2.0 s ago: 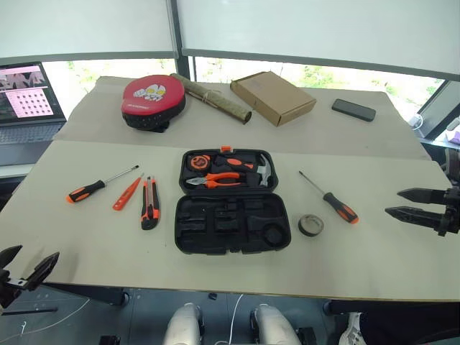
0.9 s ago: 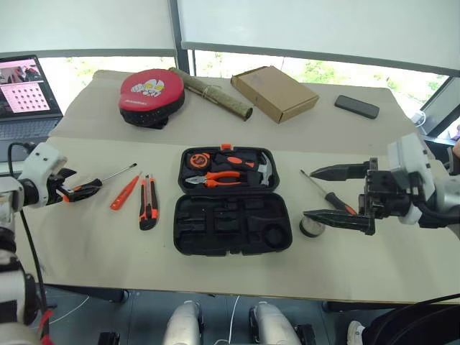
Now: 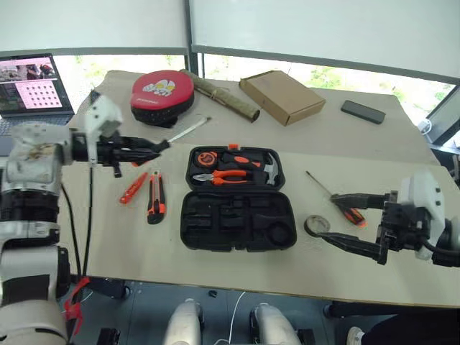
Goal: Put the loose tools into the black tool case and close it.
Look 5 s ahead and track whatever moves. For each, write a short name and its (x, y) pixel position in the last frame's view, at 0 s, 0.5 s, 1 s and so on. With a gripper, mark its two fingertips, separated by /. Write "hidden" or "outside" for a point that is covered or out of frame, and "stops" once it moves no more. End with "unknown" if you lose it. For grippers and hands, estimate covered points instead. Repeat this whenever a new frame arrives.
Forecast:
black and orange flathead screwdriver: (171, 142) (213, 190) (225, 199) (226, 195) stops
black and orange Phillips screwdriver: (333, 198) (333, 198) (333, 198) (333, 198) (333, 198) (333, 198) (333, 198) (333, 198) (333, 196) (256, 189) (246, 201)
left gripper: (161, 146)/(160, 155) (205, 188)/(204, 194) (218, 196)/(216, 202) (222, 191)/(219, 197) (225, 191)/(222, 195) (227, 191)/(225, 194) (229, 177)/(231, 197) (235, 192)/(231, 226) (229, 194)/(226, 226) (182, 209)/(184, 241) (185, 201)/(188, 234)
right gripper: (330, 198)/(318, 234) (341, 199)/(322, 229) (342, 197)/(322, 226) (339, 197)/(319, 226) (336, 199)/(317, 228) (337, 207)/(317, 234) (373, 217)/(347, 233) (368, 203)/(343, 213) (348, 203)/(334, 208) (278, 189)/(275, 203) (264, 194)/(263, 207)

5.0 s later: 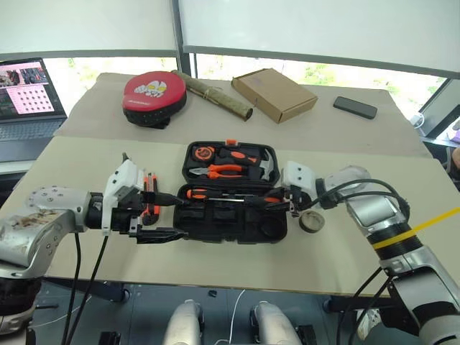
orange voltage tester pen: (132, 188) hidden hidden hidden hidden (132, 188) (130, 186) (127, 183) (132, 183) (176, 199) (214, 205)
left gripper: (185, 201)/(188, 234) (188, 197)/(193, 229) (189, 196)/(194, 227) (189, 196)/(195, 226) (158, 201)/(170, 226) (84, 214)/(110, 226) (89, 198)/(111, 208) (110, 185)/(122, 193) (129, 180)/(134, 187) (173, 194)/(174, 202) (210, 199)/(208, 209)
right gripper: (264, 194)/(263, 207) (258, 192)/(257, 209) (244, 193)/(241, 199) (237, 199)/(236, 204) (247, 192)/(244, 204) (275, 175)/(266, 206) (281, 177)/(271, 211) (284, 182)/(270, 216) (292, 190)/(275, 224) (296, 199)/(279, 231) (300, 202)/(282, 233)

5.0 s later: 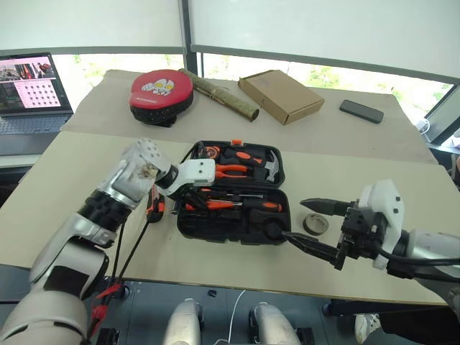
orange and black utility knife: (153, 201) (153, 201) (153, 201) (153, 201) (153, 201) (153, 201) (153, 201) (153, 201) (153, 201) (152, 195) (210, 201)
left gripper: (210, 199)/(208, 209) (209, 203)/(207, 212) (193, 191)/(201, 211) (212, 201)/(213, 205) (218, 204)/(217, 207) (205, 202)/(207, 207) (160, 194)/(175, 200) (137, 185)/(155, 186) (152, 185)/(173, 194) (152, 186)/(164, 192) (206, 189)/(208, 214)
right gripper: (300, 202)/(282, 233) (300, 200)/(280, 229) (300, 202)/(280, 231) (301, 200)/(282, 228) (302, 201)/(283, 229) (299, 200)/(282, 228) (282, 199)/(270, 231) (267, 198)/(257, 231) (262, 196)/(248, 230) (272, 195)/(254, 227) (283, 209)/(269, 241)

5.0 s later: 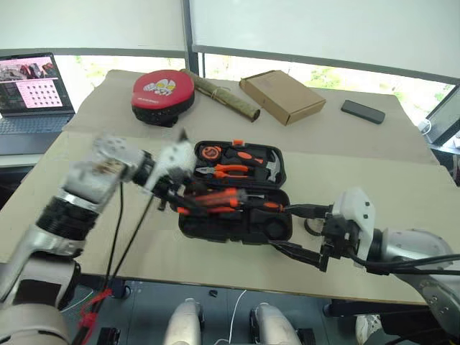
orange and black utility knife: (210, 201) (215, 220) (217, 223) (218, 226) stops
left gripper: (206, 189)/(208, 214) (213, 208)/(210, 225) (210, 210)/(208, 223) (208, 212)/(206, 221) (202, 217)/(200, 225) (207, 223)/(205, 227) (224, 215)/(225, 220) (237, 209)/(242, 216) (229, 196)/(224, 227) (229, 193)/(224, 230) (225, 195)/(222, 232)
right gripper: (283, 209)/(269, 241) (288, 210)/(271, 242) (289, 209)/(272, 241) (291, 209)/(272, 240) (292, 209)/(274, 238) (293, 208)/(274, 237) (299, 208)/(280, 237) (310, 211)/(290, 238) (379, 235)/(353, 256) (334, 220)/(318, 238) (312, 219)/(301, 229)

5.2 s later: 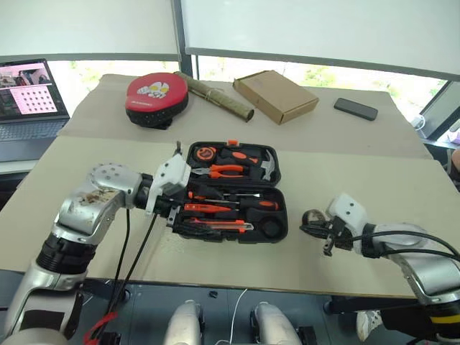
black and orange flathead screwdriver: (226, 195) (226, 195) (226, 195) (226, 195) (230, 198) (229, 218) (229, 224) (229, 224) (233, 213) (238, 200) (234, 207)
black and orange Phillips screwdriver: (241, 204) (241, 204) (241, 204) (241, 204) (245, 206) (245, 229) (245, 235) (245, 235) (249, 224) (254, 211) (250, 218)
orange voltage tester pen: (213, 208) (213, 208) (213, 208) (213, 208) (216, 212) (213, 235) (212, 241) (212, 241) (216, 230) (222, 216) (218, 220)
orange and black utility knife: (220, 226) (220, 226) (220, 226) (220, 226) (223, 230) (221, 256) (221, 262) (221, 262) (224, 251) (228, 236) (223, 240)
roll of black tape: (314, 221) (276, 223) (272, 227) (272, 227) (278, 229) (281, 259) (281, 267) (281, 267) (283, 255) (286, 240) (281, 248)
black tool case: (234, 194) (234, 194) (234, 194) (234, 194) (237, 196) (237, 218) (236, 224) (236, 224) (241, 208) (246, 188) (244, 199)
left gripper: (224, 197)/(221, 234) (223, 204)/(221, 240) (212, 199)/(213, 229) (166, 184)/(168, 190) (179, 200)/(179, 204) (179, 225)/(178, 230) (164, 202)/(172, 213) (194, 186)/(204, 193) (201, 171)/(207, 177) (199, 155)/(202, 160) (191, 166)/(194, 172)
right gripper: (309, 221)/(299, 227) (272, 221)/(263, 235) (273, 217)/(268, 241) (303, 202)/(300, 207) (293, 203)/(293, 206) (296, 231)/(296, 236) (323, 214)/(314, 226) (298, 195)/(294, 200) (294, 181)/(293, 184) (299, 167)/(299, 171) (301, 185)/(299, 190)

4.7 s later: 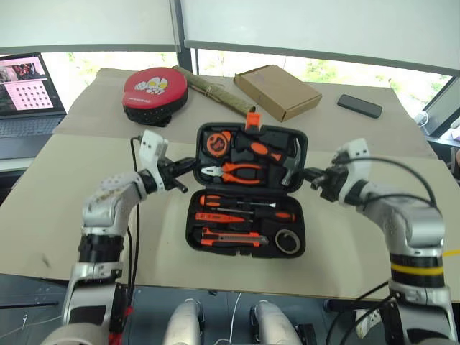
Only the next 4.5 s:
black and orange Phillips screwdriver: (254, 213) (248, 222) hidden hidden hidden hidden hidden hidden hidden hidden
orange voltage tester pen: (223, 218) (214, 222) hidden hidden hidden hidden hidden hidden hidden hidden
orange and black utility knife: (230, 238) (219, 241) hidden hidden hidden hidden hidden hidden hidden hidden
roll of black tape: (287, 241) (277, 252) hidden hidden hidden hidden hidden hidden hidden hidden
black tool case: (247, 190) (242, 206) (236, 225) (234, 234) (236, 234) (241, 226) (246, 219) (245, 217) (242, 215) (239, 213)
left gripper: (198, 160)/(199, 165) (186, 170)/(190, 177) (138, 172)/(157, 185) (157, 176)/(169, 187) (200, 188)/(200, 191) (214, 199)/(214, 203) (229, 210)/(227, 215) (233, 213)/(232, 217) (236, 212)/(235, 217) (231, 208)/(230, 213)
right gripper: (299, 170)/(298, 174) (303, 194)/(299, 201) (312, 246)/(306, 266) (295, 281)/(292, 295) (275, 279)/(274, 282) (274, 268)/(273, 271) (274, 257)/(273, 261) (270, 247)/(269, 251) (268, 237)/(267, 240) (277, 229)/(277, 234)

